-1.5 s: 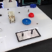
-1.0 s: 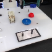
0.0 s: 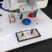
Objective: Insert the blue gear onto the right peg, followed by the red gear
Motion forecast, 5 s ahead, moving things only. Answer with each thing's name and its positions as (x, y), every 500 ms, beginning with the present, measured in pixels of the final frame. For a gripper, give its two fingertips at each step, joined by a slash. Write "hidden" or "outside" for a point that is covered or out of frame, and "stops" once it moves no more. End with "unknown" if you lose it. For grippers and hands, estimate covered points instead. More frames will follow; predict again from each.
blue gear: (27, 22) (27, 21) (27, 21) (28, 21) (30, 21) (33, 20) (34, 23) (34, 27) (34, 29) (34, 29) (33, 29)
robot gripper: (21, 19)/(34, 17) (22, 20)/(34, 18) (23, 22)/(33, 20) (23, 23)/(32, 21) (25, 23)/(35, 21) (27, 23)/(38, 21) (29, 25)/(40, 23) (29, 29)/(40, 27) (29, 31)/(40, 29) (28, 31)/(40, 29) (28, 32)/(39, 29)

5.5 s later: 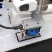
blue gear: (33, 32) (32, 33) (32, 33) stops
red gear: hidden hidden hidden hidden (31, 15) (31, 15) (31, 15) (32, 15) (32, 15) (33, 14) (33, 11)
robot gripper: (27, 34)/(38, 32) (27, 35)/(38, 33) (26, 32)/(40, 29) (25, 27)/(41, 24) (24, 20)/(38, 18) (25, 16)/(37, 14) (26, 15)/(37, 13) (27, 15)/(37, 14) (28, 16)/(36, 14) (29, 16)/(36, 15) (30, 13)/(37, 12)

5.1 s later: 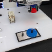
red gear: (34, 10) (36, 11) (39, 13) (41, 16) (39, 21) (37, 26) (35, 28) (35, 28) (34, 28) (34, 28) (34, 27)
robot gripper: (30, 12)/(37, 11) (32, 12)/(40, 11) (34, 15)/(43, 14) (36, 19)/(45, 17) (34, 24)/(44, 22) (32, 28)/(42, 26) (30, 30)/(39, 29) (30, 30)/(39, 28) (30, 30)/(39, 29) (29, 30)/(38, 28) (29, 30)/(38, 28)

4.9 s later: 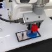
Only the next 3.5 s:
red gear: (34, 27) (34, 28) (34, 28) (33, 29) (34, 28) (32, 30) (32, 31) (32, 32)
robot gripper: (29, 30)/(38, 28) (29, 30)/(38, 29) (29, 31)/(38, 29) (29, 31)/(38, 29) (29, 31)/(38, 29) (28, 32)/(37, 31) (28, 33)/(37, 31) (28, 34)/(37, 32)

